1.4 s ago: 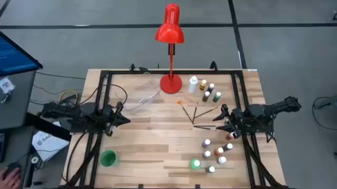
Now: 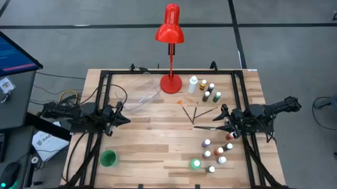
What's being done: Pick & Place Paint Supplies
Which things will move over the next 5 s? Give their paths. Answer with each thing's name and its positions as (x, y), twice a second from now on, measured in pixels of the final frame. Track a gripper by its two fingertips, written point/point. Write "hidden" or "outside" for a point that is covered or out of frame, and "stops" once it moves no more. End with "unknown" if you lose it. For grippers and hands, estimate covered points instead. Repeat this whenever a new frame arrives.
robot's right gripper: (216, 128)/(213, 121) (216, 128)/(213, 121) (216, 128)/(213, 121) (216, 128)/(213, 121) (216, 128)/(213, 121) (226, 120)/(220, 115) (232, 107)/(225, 104) (229, 100)/(224, 97) (215, 105)/(216, 100) (214, 110)/(217, 105) (216, 120)/(218, 114)

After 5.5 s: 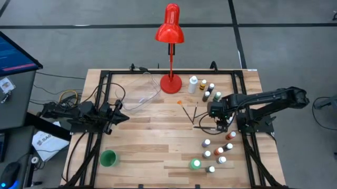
thin dark paintbrush with brown tip: (204, 127) (204, 127) (204, 127) (204, 127) (204, 128) (199, 125) (191, 121) (187, 118) (188, 120) stops
small paintbrush with silver ferrule: (195, 112) (195, 112) (195, 112) (195, 112) (191, 109) (188, 107) stops
robot's left gripper: (130, 119)/(130, 119) (130, 119)/(129, 119) (130, 119)/(130, 119) (130, 119)/(130, 119) (129, 118)/(129, 119) (128, 117)/(128, 117) (125, 111)/(125, 111) (126, 101)/(126, 102) (158, 108)/(157, 114) (172, 111)/(171, 117) (176, 117)/(174, 123)
robot's right gripper: (219, 124)/(220, 117) (218, 126)/(219, 120) (218, 128)/(220, 122) (219, 128)/(220, 124) (219, 125)/(219, 125) (213, 124)/(213, 124) (203, 126)/(203, 126) (200, 125)/(200, 125) (203, 127)/(203, 127) stops

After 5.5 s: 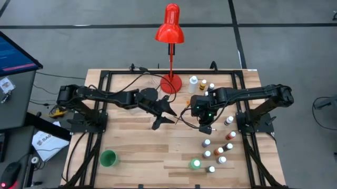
thin dark paintbrush with brown tip: (185, 122) (184, 122) (183, 122) (183, 124) (182, 124) (182, 124) (181, 124) (181, 125) (180, 125) (180, 125) (179, 119)
robot's left gripper: (176, 116)/(175, 123) (177, 117)/(175, 124) (177, 119)/(176, 123) (177, 121)/(177, 121) (177, 121)/(177, 121) (176, 122)/(175, 124) (174, 122)/(173, 125) (173, 122)/(172, 125) (173, 122)/(172, 125) (172, 123)/(172, 124) (172, 119)/(172, 119)
robot's right gripper: (200, 129)/(200, 129) (200, 129)/(200, 129) (198, 129)/(198, 129) (198, 129)/(198, 129) (197, 129)/(197, 129) (197, 129)/(197, 129) (196, 129)/(196, 129) (195, 129)/(195, 129) (195, 129)/(195, 129) (195, 129)/(195, 129) (196, 125)/(196, 123)

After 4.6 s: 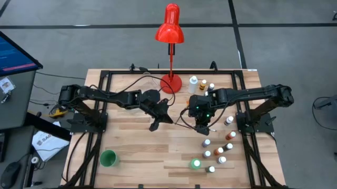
thin dark paintbrush with brown tip: (180, 125) (179, 118) (175, 100) (171, 82) (175, 77) (175, 77) (176, 77) (175, 77) (176, 76) (178, 74) (160, 100)
robot's left gripper: (172, 124)/(172, 124) (171, 116)/(171, 116) (164, 93)/(164, 93) (161, 86)/(161, 86) (160, 85)/(160, 85) (160, 84)/(160, 84) (160, 84)/(160, 85) (160, 85)/(160, 85) (162, 85)/(162, 87) (159, 82)/(159, 89) (135, 68)/(135, 70)
robot's right gripper: (195, 129)/(195, 129) (196, 123)/(197, 120) (195, 100)/(196, 96) (178, 89)/(179, 82) (180, 79)/(181, 71) (181, 77)/(182, 68) (181, 75)/(182, 69) (181, 74)/(181, 74) (181, 74)/(181, 74) (189, 69)/(189, 69) (166, 95)/(166, 95)

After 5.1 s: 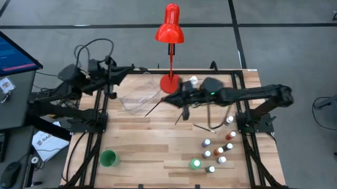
thin dark paintbrush with brown tip: (155, 107) (136, 140) (116, 150) (113, 152) (115, 153) (127, 154) (142, 150) stops
robot's left gripper: (131, 68)/(131, 68) (126, 64)/(126, 64) (123, 65)/(123, 65) (119, 64)/(119, 64) (119, 64)/(119, 64) (122, 67)/(122, 67) (140, 95)/(140, 99) (154, 125)/(154, 132) (155, 139)/(154, 145) (157, 143)/(156, 148) (156, 144)/(156, 149)
robot's right gripper: (160, 101)/(160, 101) (138, 137)/(138, 137) (119, 141)/(119, 141) (116, 143)/(116, 143) (117, 146)/(116, 144) (124, 143)/(122, 137) (185, 126)/(184, 120) (215, 114)/(217, 108) (218, 117)/(220, 111) stops

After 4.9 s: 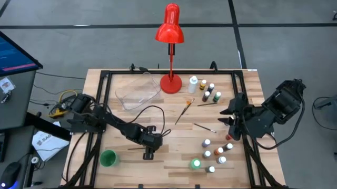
thin dark paintbrush with brown tip: (141, 148) (141, 148) (141, 148) (142, 145) (151, 128) (135, 143) (118, 152) (111, 151) (105, 151) (106, 154) (106, 156)
robot's left gripper: (156, 143)/(156, 149) (156, 144)/(155, 149) (155, 147)/(154, 148) (156, 142)/(156, 142) (152, 126)/(152, 126) (134, 140)/(134, 140) (116, 146)/(116, 146) (107, 148)/(107, 148) (105, 148)/(105, 148) (106, 149)/(105, 150) (126, 125)/(125, 129)
robot's right gripper: (218, 119)/(220, 113) (218, 119)/(220, 113) (218, 119)/(220, 113) (218, 119)/(220, 113) (217, 117)/(219, 112) (216, 118)/(218, 113) (213, 116)/(215, 111) (212, 117)/(214, 112) (211, 116)/(213, 112) (211, 117)/(213, 111) (212, 111)/(216, 105)

